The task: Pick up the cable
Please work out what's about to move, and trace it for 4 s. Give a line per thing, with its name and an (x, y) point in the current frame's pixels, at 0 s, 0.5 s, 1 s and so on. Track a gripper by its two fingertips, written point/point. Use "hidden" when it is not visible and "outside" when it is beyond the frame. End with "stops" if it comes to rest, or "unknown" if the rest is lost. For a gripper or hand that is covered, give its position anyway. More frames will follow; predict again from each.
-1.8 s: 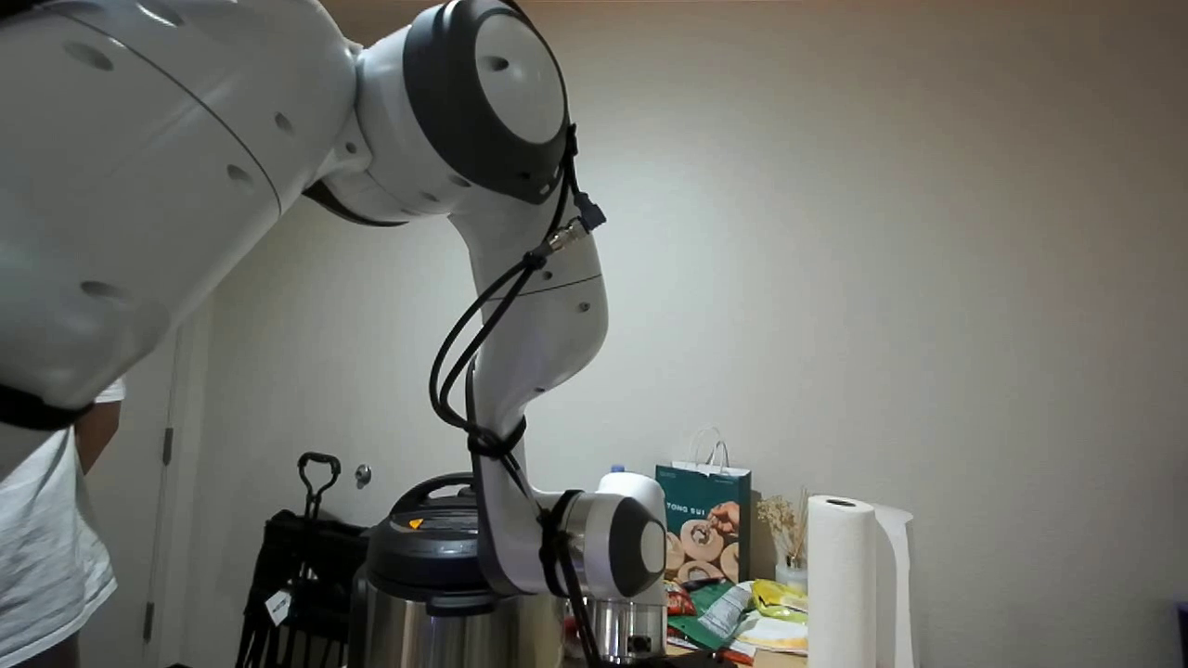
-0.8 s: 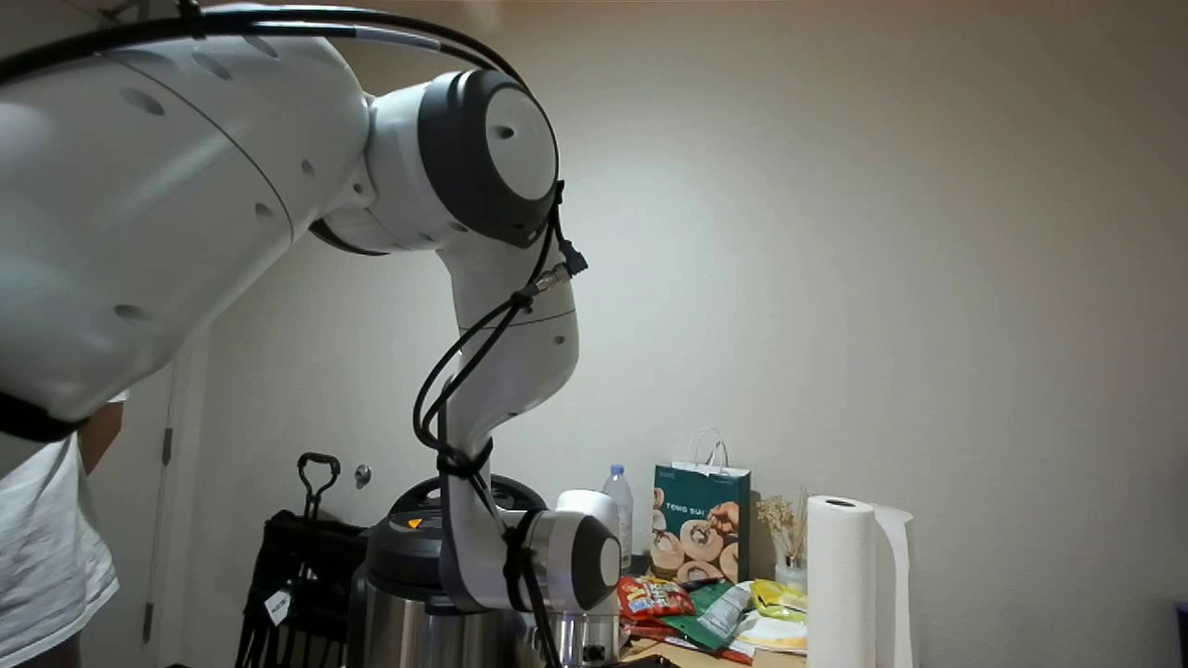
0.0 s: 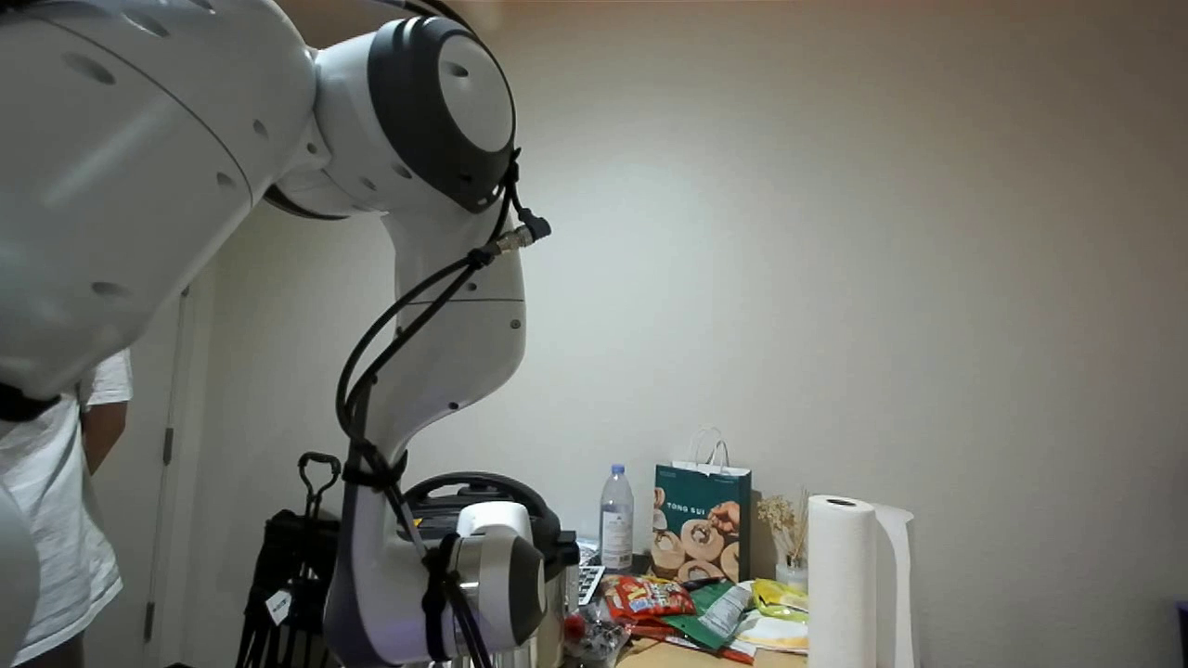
gripper: outside outside outside outside outside outside outside outside (450, 656)/outside

